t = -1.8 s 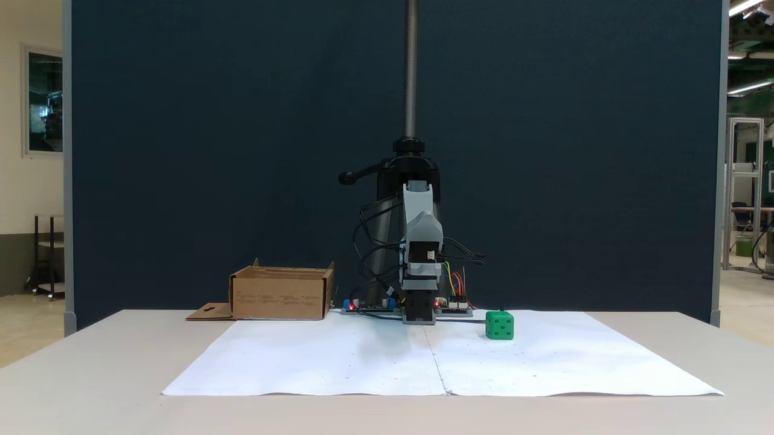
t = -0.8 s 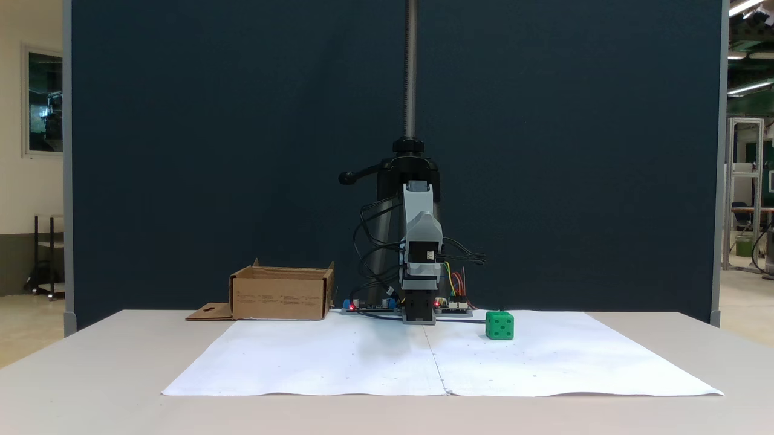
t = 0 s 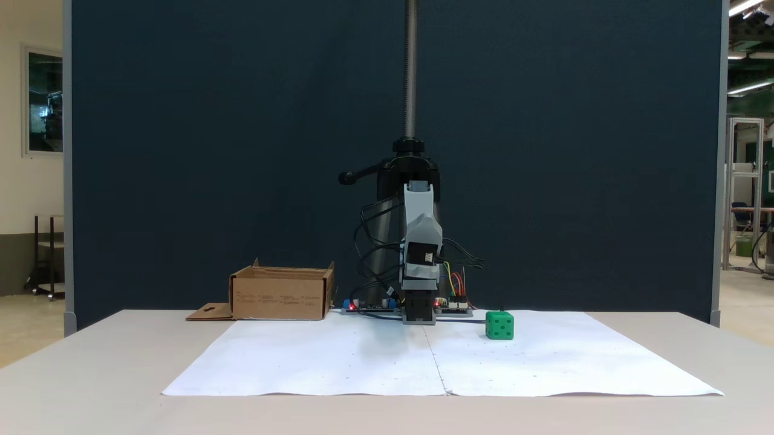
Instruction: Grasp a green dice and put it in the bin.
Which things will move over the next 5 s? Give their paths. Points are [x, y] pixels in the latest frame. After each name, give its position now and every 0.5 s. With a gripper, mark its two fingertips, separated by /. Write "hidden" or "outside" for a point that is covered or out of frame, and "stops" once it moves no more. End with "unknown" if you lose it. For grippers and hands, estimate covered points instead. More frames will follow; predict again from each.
gripper: [431, 219]/[428, 259] [434, 253]/[429, 289] [431, 269]/[430, 292] [440, 279]/[444, 286] [477, 279]/[473, 284] [481, 280]/[477, 284] [488, 281]/[483, 285] [484, 295]/[476, 297] [475, 305]/[469, 304] [472, 309]/[466, 307] [490, 308]/[483, 309]

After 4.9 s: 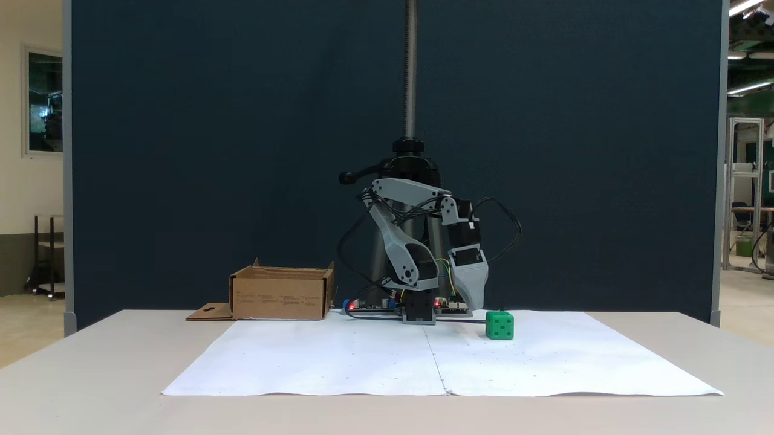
gripper: [484, 311]/[478, 310] [498, 317]/[490, 315] [514, 315]/[504, 313] [513, 314]/[502, 312] [506, 314]/[495, 312] [502, 319]/[493, 316] [500, 323]/[491, 319] [491, 325]/[484, 319] [503, 325]/[494, 319] [499, 335]/[491, 327] [502, 336]/[493, 328]

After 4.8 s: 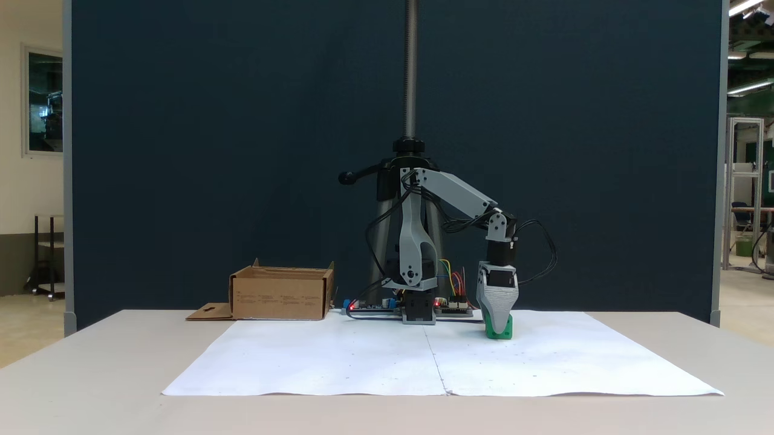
green dice: [499, 325] [499, 325] [498, 325] [497, 324] [486, 313] [417, 289] [352, 268] [291, 248] [280, 270] hidden hidden
gripper: [500, 336]/[492, 328] [503, 338]/[494, 330] [500, 341]/[492, 333] [497, 340]/[493, 335] [495, 337]/[494, 333] [425, 304]/[435, 309] [292, 237]/[306, 251] [266, 238]/[278, 250] [265, 272]/[278, 279] [249, 265]/[276, 280] [271, 153]/[288, 187]

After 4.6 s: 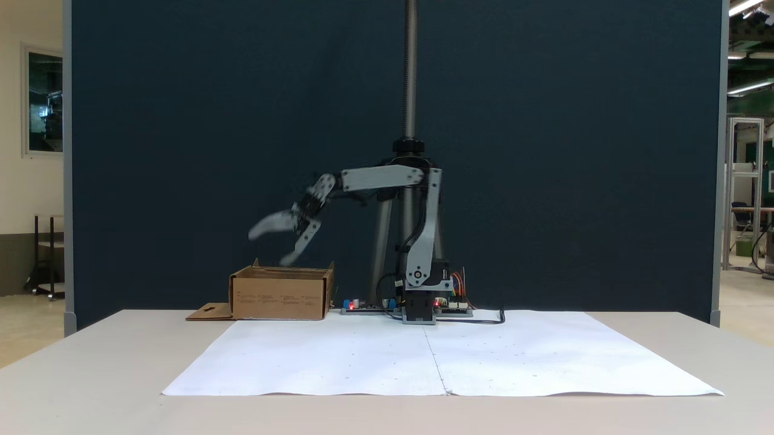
gripper: [246, 251]/[272, 268] [289, 147]/[306, 184] [439, 160]/[441, 199] [421, 230]/[425, 264] [419, 280]/[423, 310] [418, 270]/[422, 306] [417, 229]/[421, 269] [419, 207]/[422, 245] [435, 207]/[431, 245] stops

